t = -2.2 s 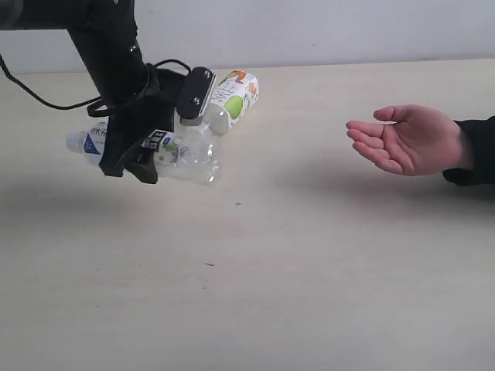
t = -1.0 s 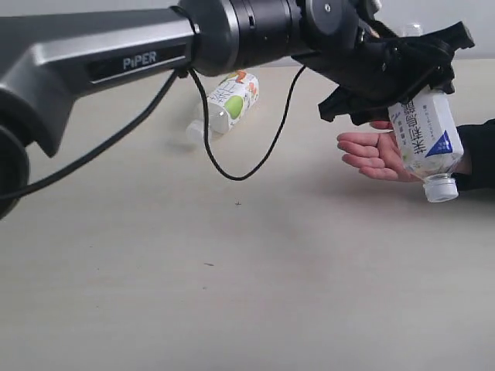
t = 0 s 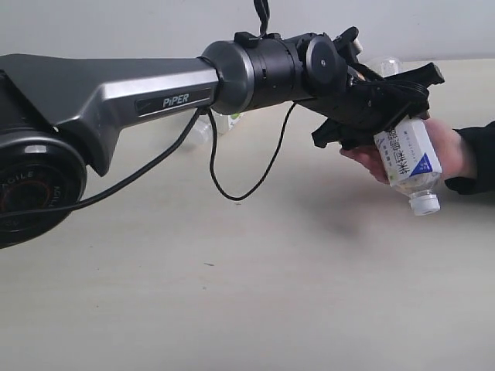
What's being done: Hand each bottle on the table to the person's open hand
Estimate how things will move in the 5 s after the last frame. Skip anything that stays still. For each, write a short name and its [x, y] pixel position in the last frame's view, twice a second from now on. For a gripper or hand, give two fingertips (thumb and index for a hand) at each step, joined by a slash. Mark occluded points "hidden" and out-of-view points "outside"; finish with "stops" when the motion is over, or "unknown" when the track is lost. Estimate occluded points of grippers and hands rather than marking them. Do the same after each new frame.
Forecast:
clear bottle with white and blue label: [402, 136] [401, 136] [419, 125] [487, 83] hidden hidden hidden hidden hidden hidden hidden
person's hand: [375, 128]/[340, 151] [378, 124]/[337, 144] [404, 111]/[363, 133] [490, 77]/[467, 90] outside outside outside outside outside [386, 124]/[349, 141] [385, 124]/[347, 140]
robot's left gripper: [399, 143]/[449, 122] [393, 148]/[455, 125] [352, 130]/[415, 122] [357, 119]/[358, 120] [242, 78]/[243, 79] [218, 64]/[218, 64] [217, 68]/[218, 68] [209, 81]/[209, 81] [217, 64]/[218, 64] [222, 23]/[222, 23] [229, 76]/[229, 76]

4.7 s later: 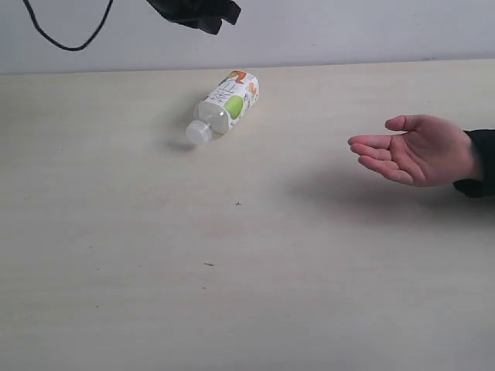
clear bottle with colourful fruit label: [226, 106] [226, 106] [226, 106] [226, 106] [226, 106] [226, 106] [228, 106] [228, 104] [222, 91] [216, 84] [221, 95]
robot's left gripper: [231, 28]/[232, 28] [223, 87]/[232, 92] [214, 72]/[249, 89] [225, 76]/[259, 94] [228, 71]/[264, 91] [227, 75]/[264, 96] [225, 97]/[261, 118] [230, 99]/[256, 114] [223, 82]/[251, 98] [215, 76]/[244, 91] [216, 75]/[248, 92]

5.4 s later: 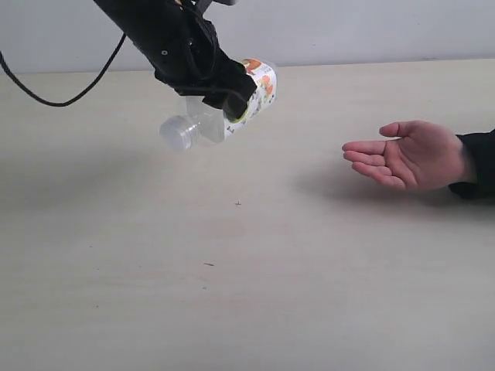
clear bottle with colourful fruit label: [225, 104] [265, 113] [307, 123] [358, 131] [399, 140] [399, 155] [395, 162] [397, 161] [401, 157] [411, 151] [421, 148]
person's hand: [380, 131]/[343, 147] [380, 132]/[343, 149] [381, 135]/[344, 152] [382, 140]/[346, 157] [383, 143]/[348, 163] [384, 141]/[350, 167] [384, 144]/[351, 169] [385, 143]/[350, 168] [386, 141]/[349, 165] [394, 133]/[355, 156] [406, 126]/[365, 147]
robot's left gripper: [220, 92]/[255, 113] [240, 121]/[279, 144] [296, 114]/[345, 127] [341, 138]/[398, 128] [399, 153]/[457, 137] [398, 173]/[447, 152] [393, 180]/[440, 161] [389, 184]/[458, 168] [395, 166]/[470, 155] [378, 142]/[452, 147] [355, 108]/[355, 108]

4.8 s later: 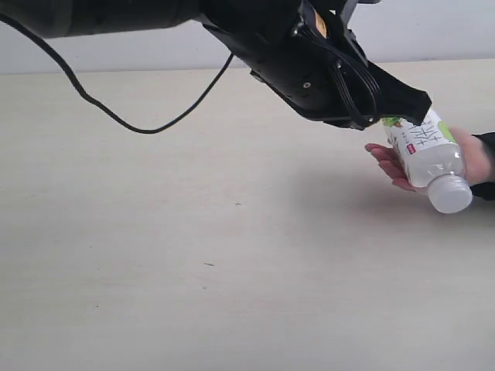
robot's left gripper: [382, 128]/[388, 130] [272, 95]/[272, 95] [67, 70]/[68, 71] [50, 67]/[51, 67] [50, 67]/[51, 67] [43, 61]/[43, 62] outside outside outside outside outside

